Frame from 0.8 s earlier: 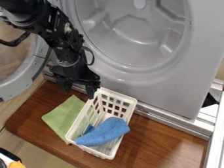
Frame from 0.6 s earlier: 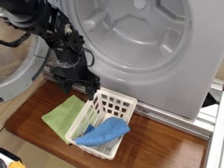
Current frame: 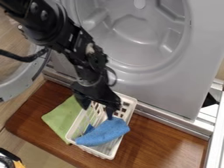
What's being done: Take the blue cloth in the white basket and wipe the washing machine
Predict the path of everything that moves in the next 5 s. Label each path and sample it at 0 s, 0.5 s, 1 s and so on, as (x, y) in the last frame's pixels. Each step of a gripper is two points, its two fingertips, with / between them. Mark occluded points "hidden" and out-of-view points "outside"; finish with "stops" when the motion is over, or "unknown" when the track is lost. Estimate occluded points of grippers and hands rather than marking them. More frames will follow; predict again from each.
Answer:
blue cloth: (103, 132) (103, 132) (102, 133) (98, 133) (92, 131) (91, 128) (91, 126) (99, 128) (98, 131) (108, 101) (123, 73)
white plastic basket: (102, 123) (102, 123) (102, 123) (100, 121) (93, 116) (94, 116) (96, 115) (106, 121) stops
green cloth: (70, 119) (70, 119) (70, 119) (69, 118) (63, 115) stops
black robot gripper: (85, 109)/(110, 119) (93, 119)/(118, 131) (99, 129)/(123, 142) (102, 132)/(121, 142) (102, 131)/(110, 136) (101, 126)/(110, 131) (101, 121)/(109, 126) (100, 117)/(108, 121) (99, 122)/(107, 126) (106, 91)/(114, 94) (123, 60)/(131, 62)

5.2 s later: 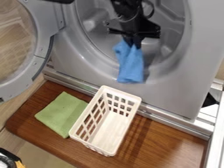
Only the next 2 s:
blue cloth: (129, 61) (129, 54) (127, 55) (129, 55) (132, 54)
black robot gripper: (131, 47)/(138, 49) (135, 44)/(143, 45) (135, 49)/(146, 54) (130, 50)/(152, 57) (123, 42)/(148, 44)

